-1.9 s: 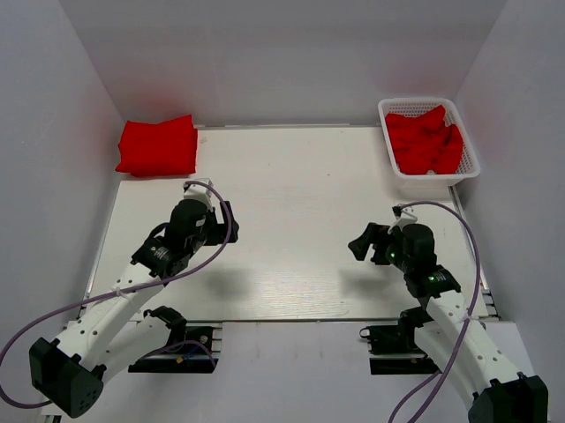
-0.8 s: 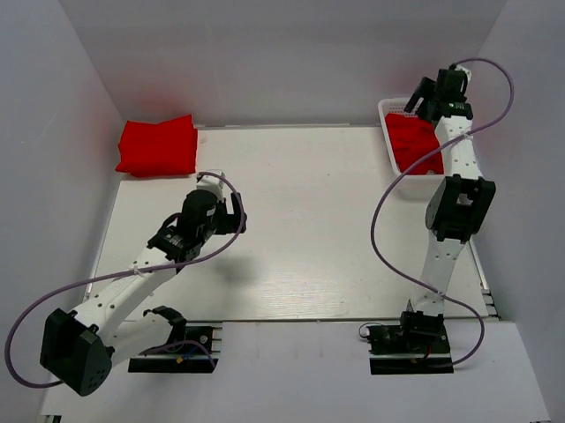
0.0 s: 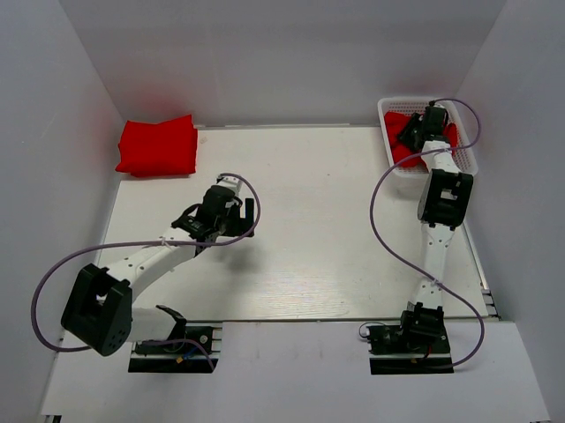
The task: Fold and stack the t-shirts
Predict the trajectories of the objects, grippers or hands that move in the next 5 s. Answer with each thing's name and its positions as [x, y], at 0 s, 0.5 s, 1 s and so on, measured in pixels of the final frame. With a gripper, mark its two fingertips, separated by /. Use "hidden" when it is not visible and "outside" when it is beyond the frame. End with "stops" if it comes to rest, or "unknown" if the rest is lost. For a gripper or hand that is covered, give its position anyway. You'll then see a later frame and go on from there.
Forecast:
red t-shirt: [422, 140] [420, 141] [413, 95] [360, 126] [316, 180] [285, 226] stops
robot's left gripper: [226, 222]/[253, 225] [226, 221]/[253, 224] [223, 219]/[251, 219] [213, 230]/[240, 227] [204, 244]/[231, 237] [197, 249]/[225, 240] [207, 245]/[235, 239] [222, 229]/[250, 225] [246, 182]/[272, 179] [261, 182]/[264, 181] [255, 190]/[255, 190]
robot's right gripper: [397, 136]/[404, 140] [404, 128]/[404, 128] [437, 54]/[437, 54] [387, 60]/[387, 60] [322, 155]/[324, 151] [320, 224]/[337, 218] [336, 232]/[357, 229] [335, 243]/[356, 241] [325, 247]/[345, 246] [313, 246]/[331, 246] [321, 230]/[321, 230]

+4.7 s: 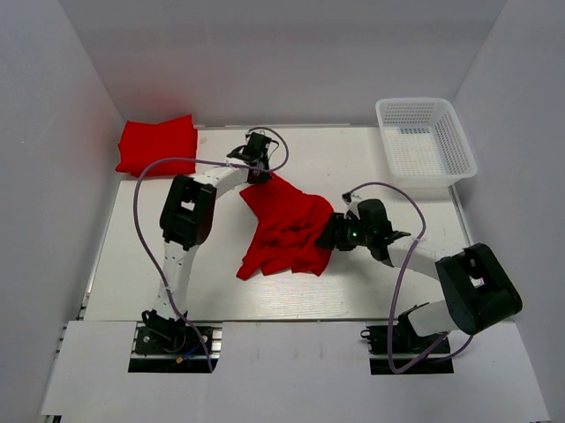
red t-shirt: [286, 227] [288, 221] [288, 211] [281, 191] [285, 205] [290, 181] [284, 193] [297, 220] [297, 220] [300, 222] [306, 226]
robot's left gripper: [264, 181]/[264, 181] [245, 179]/[245, 179] [191, 136]/[191, 136] [81, 128]/[81, 128] [134, 92]/[134, 92] [149, 59]/[149, 59] [148, 191]/[179, 178] [169, 203]/[199, 191] [222, 226]/[248, 222] [247, 183]/[271, 181] [276, 155]/[298, 154]
robot's right gripper: [314, 242]/[325, 242] [330, 225]/[330, 225] [381, 186]/[381, 186] [457, 143]/[457, 143] [412, 113]/[412, 113] [422, 80]/[422, 80] [380, 222]/[387, 223] [355, 209]/[384, 209] [326, 208]/[350, 209] [329, 235]/[352, 239] [284, 282]/[300, 274]

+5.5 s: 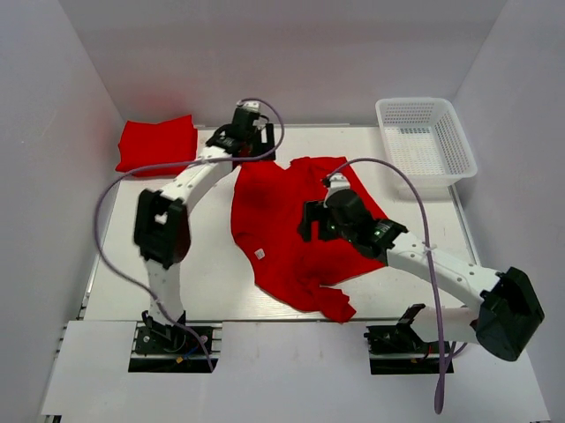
red t-shirt: [305, 226] [305, 226] [305, 220] [298, 194] [298, 194] [298, 194] [298, 194] [298, 195] [299, 200] [301, 205] [302, 206]
robot's left gripper: [244, 156]/[271, 155] [247, 230]/[272, 231] [239, 205]/[264, 203] [225, 161]/[248, 160] [218, 180]/[244, 178] [246, 225]/[271, 227] [245, 232]/[265, 238] [274, 238]/[274, 238] [297, 266]/[297, 266] [285, 273]/[312, 287] [221, 243]/[250, 240]
robot's right gripper: [298, 228]/[324, 224] [340, 235]/[367, 238] [347, 239]/[372, 245] [347, 231]/[371, 238] [349, 213]/[374, 217] [353, 231]/[378, 237] [355, 241]/[380, 246] [355, 245]/[381, 250] [359, 248]/[384, 254] [359, 248]/[384, 255] [348, 240]/[372, 244]

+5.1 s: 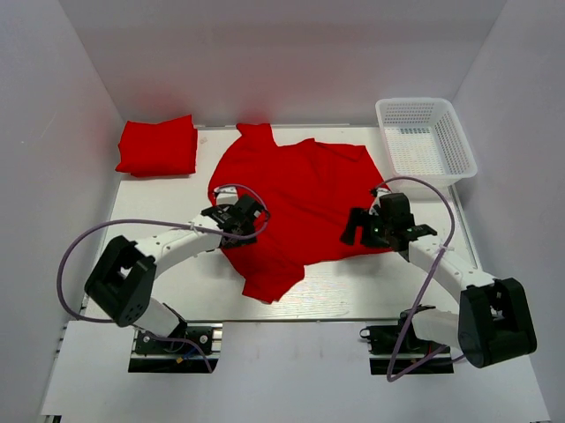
red t-shirt: [302, 206] [304, 206] [305, 205] [306, 206] [309, 209] [308, 212] [307, 214] [307, 214] [304, 210] [290, 196] [281, 189]
robot's left gripper: [215, 244]/[243, 239] [221, 238]/[245, 232] [218, 234]/[239, 229] [216, 234]/[236, 228] [209, 225]/[226, 218] [204, 214]/[220, 208] [198, 194]/[223, 186] [228, 215]/[253, 211] [240, 204]/[265, 200] [219, 167]/[242, 162] [206, 178]/[231, 173]
robot's right gripper: [340, 238]/[363, 240] [292, 276]/[306, 260] [259, 298]/[271, 278] [264, 298]/[279, 283] [291, 301]/[310, 291] [306, 308]/[324, 303] [308, 298]/[330, 289] [318, 226]/[346, 227] [341, 222]/[366, 225] [322, 224]/[345, 226] [315, 201]/[338, 201]

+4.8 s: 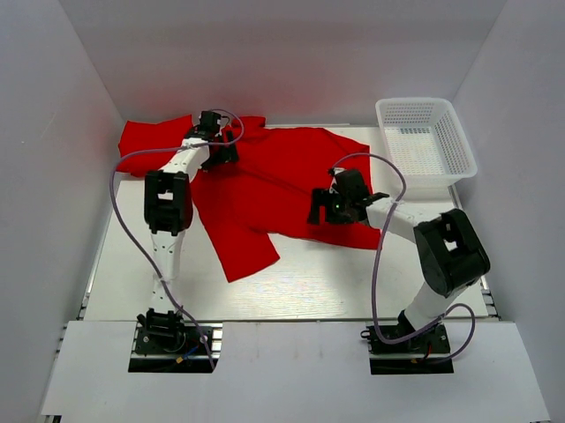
red t-shirt: [281, 189] [281, 189] [281, 189] [281, 189] [280, 190] [278, 194] [278, 196] [279, 203] [281, 205] [283, 193] [284, 184]
robot's left gripper: [210, 168]/[233, 162] [204, 211]/[231, 204] [213, 275]/[240, 270] [226, 272]/[238, 270] [231, 274]/[231, 274] [225, 283]/[225, 283] [226, 288]/[226, 288] [224, 294]/[224, 294] [243, 266]/[243, 266] [247, 192]/[247, 192] [233, 160]/[233, 160]
robot's right gripper: [308, 220]/[331, 219] [338, 213]/[364, 216] [357, 234]/[384, 241] [365, 240]/[392, 248] [370, 245]/[396, 255] [366, 241]/[389, 251] [373, 243]/[380, 247] [379, 261]/[379, 261] [374, 258]/[374, 258] [374, 224]/[374, 224] [378, 208]/[378, 208]

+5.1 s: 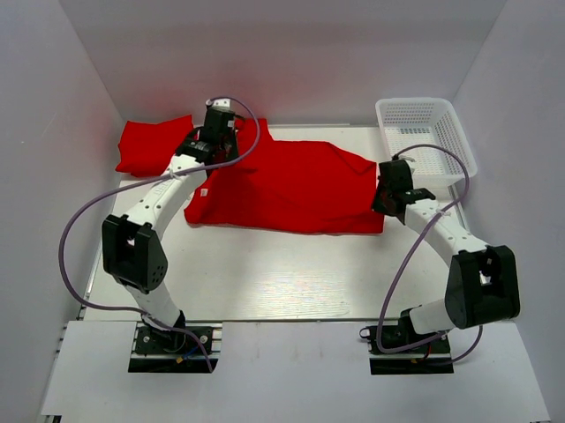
red t-shirt: [284, 183] [283, 181] [282, 179] [283, 183] [285, 209] [286, 230] [287, 239] stops
robot's left gripper: [231, 155]/[231, 155] [228, 145]/[228, 145] [207, 133]/[231, 131] [208, 180]/[233, 176] [208, 211]/[232, 205] [210, 279]/[232, 267] [204, 224]/[229, 213] [215, 170]/[239, 165] [231, 164]/[231, 164] [234, 170]/[234, 170] [235, 170]/[235, 170]
robot's right gripper: [379, 206]/[379, 206] [377, 198]/[377, 198] [362, 188]/[386, 194] [343, 200]/[367, 204] [341, 216]/[363, 222] [356, 257]/[379, 265] [358, 235]/[383, 242] [354, 222]/[380, 227] [351, 221]/[375, 226] [347, 209]/[370, 216] [357, 207]/[357, 207]

